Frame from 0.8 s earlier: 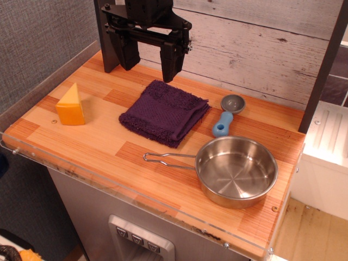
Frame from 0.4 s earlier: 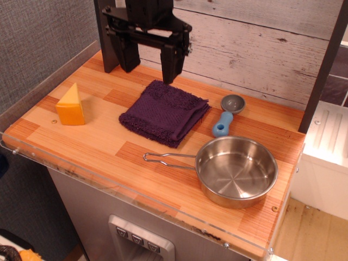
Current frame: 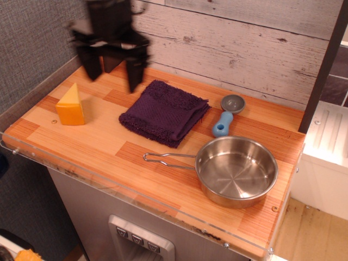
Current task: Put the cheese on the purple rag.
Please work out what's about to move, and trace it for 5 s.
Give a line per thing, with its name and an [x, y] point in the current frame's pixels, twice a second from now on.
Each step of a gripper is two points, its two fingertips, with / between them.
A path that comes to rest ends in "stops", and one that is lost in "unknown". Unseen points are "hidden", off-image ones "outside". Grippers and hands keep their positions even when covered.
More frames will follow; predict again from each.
yellow cheese wedge: [71, 107] [71, 107] [71, 107] [71, 107] [74, 107] [74, 78] [118, 65] [145, 83] [152, 104] stops
black robot gripper: [94, 79]/[133, 91] [34, 79]/[73, 86] [33, 86]/[72, 90] [51, 102]/[89, 106] [59, 111]/[91, 115] [59, 86]/[90, 89] [104, 71]/[131, 77] [132, 89]/[157, 97] [138, 111]/[164, 121] [139, 100]/[171, 111] [115, 86]/[151, 99]

